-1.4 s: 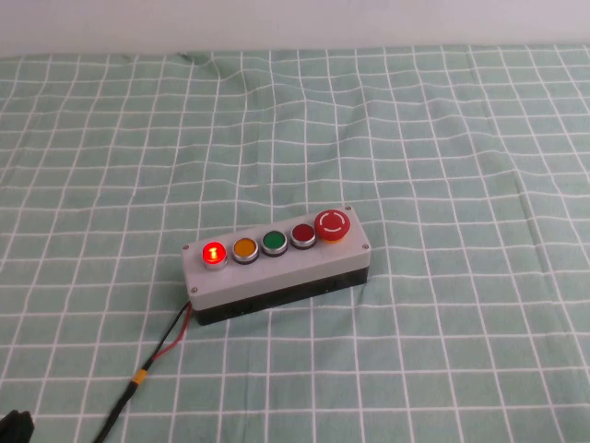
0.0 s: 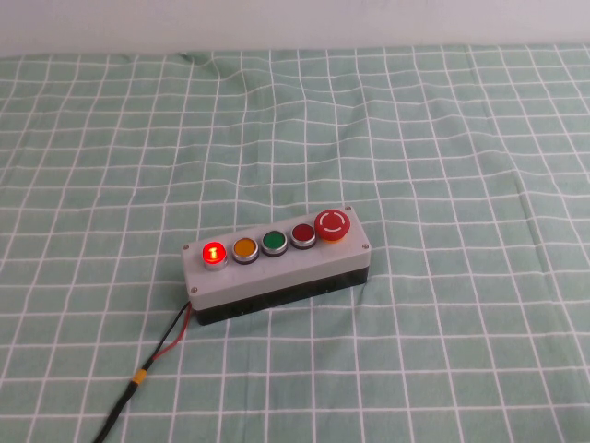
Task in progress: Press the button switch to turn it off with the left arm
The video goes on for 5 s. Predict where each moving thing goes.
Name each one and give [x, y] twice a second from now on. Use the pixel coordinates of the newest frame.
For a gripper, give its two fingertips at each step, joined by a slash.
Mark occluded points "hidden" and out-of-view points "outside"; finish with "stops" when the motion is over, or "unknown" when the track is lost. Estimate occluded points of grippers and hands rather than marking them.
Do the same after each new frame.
robot's left gripper: outside outside outside outside [56, 125]/[56, 125] [200, 207]/[200, 207] [207, 236]/[207, 236] [205, 248]/[205, 248] [116, 94]/[116, 94] outside outside

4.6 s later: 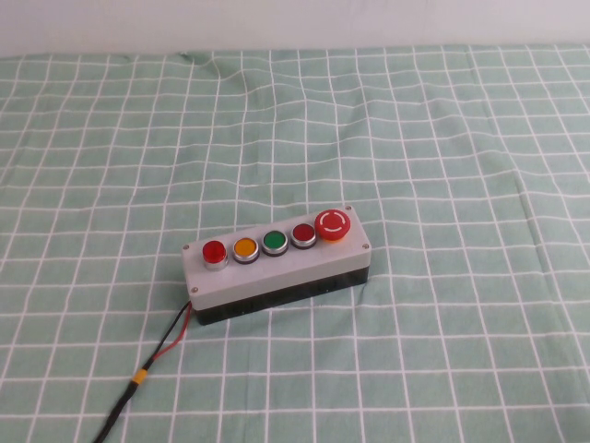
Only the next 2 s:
robot's left gripper: outside outside outside outside [12, 406]/[12, 406]

